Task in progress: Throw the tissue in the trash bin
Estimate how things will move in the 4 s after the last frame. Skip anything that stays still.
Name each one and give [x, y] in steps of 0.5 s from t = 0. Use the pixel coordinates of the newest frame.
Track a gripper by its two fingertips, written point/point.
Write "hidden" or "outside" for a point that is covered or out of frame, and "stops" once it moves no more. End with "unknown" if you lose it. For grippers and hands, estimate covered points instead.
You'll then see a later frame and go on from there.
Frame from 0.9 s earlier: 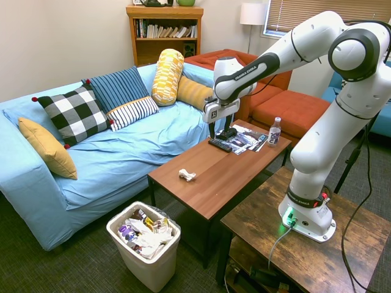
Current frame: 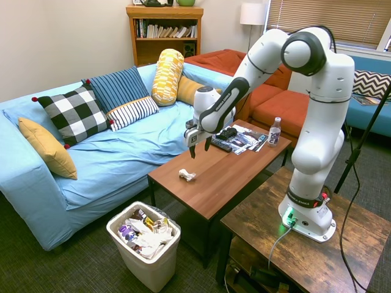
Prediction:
crumpled white tissue: [187, 175] [187, 175] [187, 175] [188, 175] [188, 175] [176, 168] [154, 185] [150, 195] [149, 203]
robot gripper: [193, 158]/[206, 151] [184, 170]/[197, 163] [182, 176]/[193, 169] [182, 178]/[191, 172] [183, 177]/[188, 172] [171, 170]/[175, 165] [150, 188]/[157, 182] [146, 199]/[154, 193] [144, 209]/[153, 201]

